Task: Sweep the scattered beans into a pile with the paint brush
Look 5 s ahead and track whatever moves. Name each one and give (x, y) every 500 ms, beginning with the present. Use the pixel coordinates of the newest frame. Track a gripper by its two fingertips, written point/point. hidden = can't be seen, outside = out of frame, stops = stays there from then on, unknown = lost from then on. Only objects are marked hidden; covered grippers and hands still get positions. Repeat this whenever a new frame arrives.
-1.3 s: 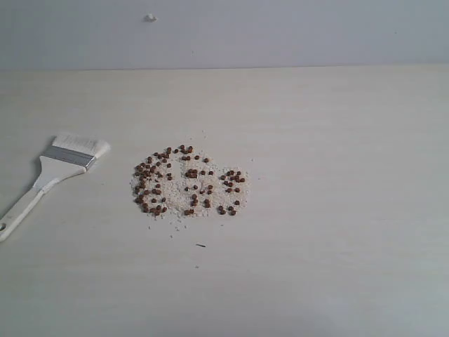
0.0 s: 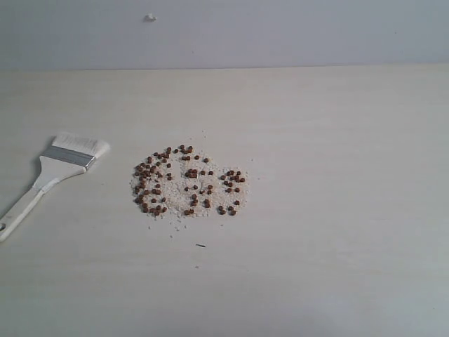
white paint brush: (56, 174) (56, 174) (56, 174) (56, 174) (56, 173) (56, 173) (56, 172) (57, 170) (60, 161) (65, 142) (70, 122)
robot's left gripper: outside outside/(10, 159) (14, 164)/(40, 179) (23, 174)/(55, 193) (25, 168)/(59, 184) (25, 175)/(57, 191) (35, 181)/(57, 189) (40, 180)/(58, 187) (33, 183)/(51, 190) (15, 152)/(35, 159) (40, 129)/(59, 132)

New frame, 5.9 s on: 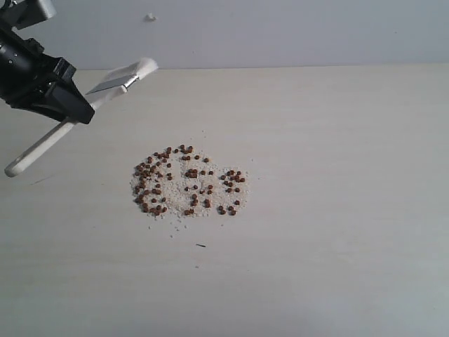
white paint brush: (90, 107) (100, 125) (157, 135) (162, 128) (165, 123) (157, 135) (179, 128) (189, 122) (186, 127) (182, 132) (181, 133)
robot's left gripper: (79, 119)/(95, 118) (92, 139)/(106, 138) (145, 149)/(159, 149) (142, 145)/(156, 148) (152, 136)/(166, 137) (149, 150)/(169, 140) (169, 149)/(188, 134) (187, 133)/(201, 123) (185, 134)/(197, 129) (174, 144)/(186, 143) (174, 145)/(184, 144)
robot's right gripper: outside outside outside (441, 86)/(441, 86) (409, 98)/(409, 97) (393, 128)/(394, 128) (354, 160)/(364, 146) (314, 193)/(327, 166) (268, 138)/(294, 138) (266, 187)/(261, 130) (213, 199)/(184, 150)

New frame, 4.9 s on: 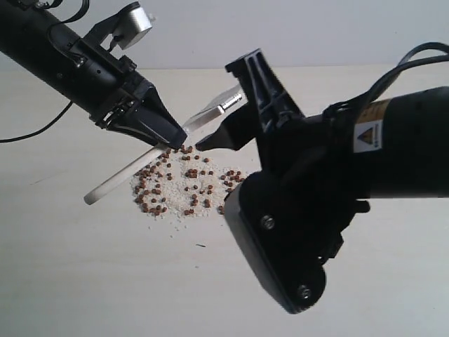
robot's right gripper: (231, 194)/(205, 141) (180, 205)/(147, 168) (132, 211)/(94, 174) (127, 209)/(90, 173) (136, 182)/(103, 146) (139, 181)/(112, 147) (132, 176)/(122, 164) (130, 180)/(119, 168) (130, 179)/(119, 168) (130, 179)/(119, 168) (129, 188)/(106, 167)

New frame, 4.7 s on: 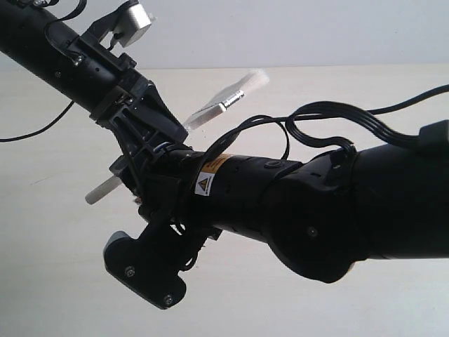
white paint brush: (184, 129) (181, 133) (177, 137) (178, 136) (182, 132) (182, 132) (183, 131) (184, 128) (185, 126) (193, 122) (302, 97)
robot's left gripper: (177, 143)/(187, 142) (180, 139)/(190, 138) (176, 143)/(187, 142) (159, 155)/(169, 159) (173, 146)/(183, 147) (173, 145)/(183, 146) (173, 145)/(183, 146) (173, 145)/(183, 146) (173, 144)/(185, 145) (157, 121)/(174, 120) (91, 83)/(106, 72)
robot's right gripper: (128, 180)/(114, 166) (129, 189)/(105, 167) (129, 188)/(105, 166) (133, 195)/(109, 174) (128, 182)/(105, 160) (130, 188)/(107, 167) (126, 181)/(110, 166) (126, 183)/(115, 172) (124, 182)/(116, 174) (126, 178)/(119, 171) (234, 14)/(244, 4)

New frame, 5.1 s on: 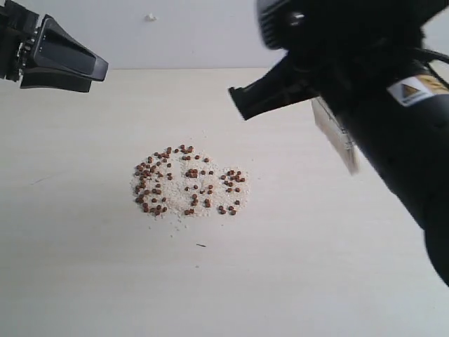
white paint brush: (325, 91) (362, 144) (338, 39) (320, 57) (312, 64) (304, 72) (295, 116) (292, 122) (287, 121) (279, 123) (266, 129)
robot's left gripper: (95, 85)/(109, 74) (117, 107)/(124, 98) (114, 123)/(120, 115) (109, 151)/(119, 141) (113, 142)/(117, 137) (90, 129)/(90, 129) (59, 183)/(59, 183) (71, 250)/(71, 251) (74, 268)/(74, 268) stops
robot's right gripper: outside (361, 59)/(374, 56) outside outside outside outside (275, 49)/(284, 47) (297, 70)/(306, 69) (289, 17)/(299, 16) (275, 59)/(283, 58) (264, 70)/(271, 69)

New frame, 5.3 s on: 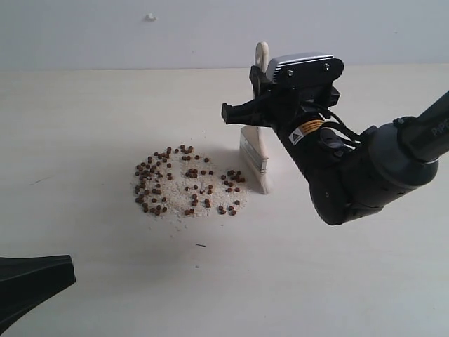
white paint brush: (256, 133) (247, 136) (236, 140) (248, 121) (243, 104) (238, 87) (229, 80) (208, 105) (203, 118) (205, 112) (208, 107)
robot's right gripper: (253, 72)/(261, 71) (244, 75)/(251, 74) (235, 77)/(242, 77) (245, 59)/(252, 58) outside outside (223, 25)/(226, 22) (194, 55)/(197, 52) (185, 71)/(187, 68) (179, 64)/(182, 60) (177, 47)/(180, 44)

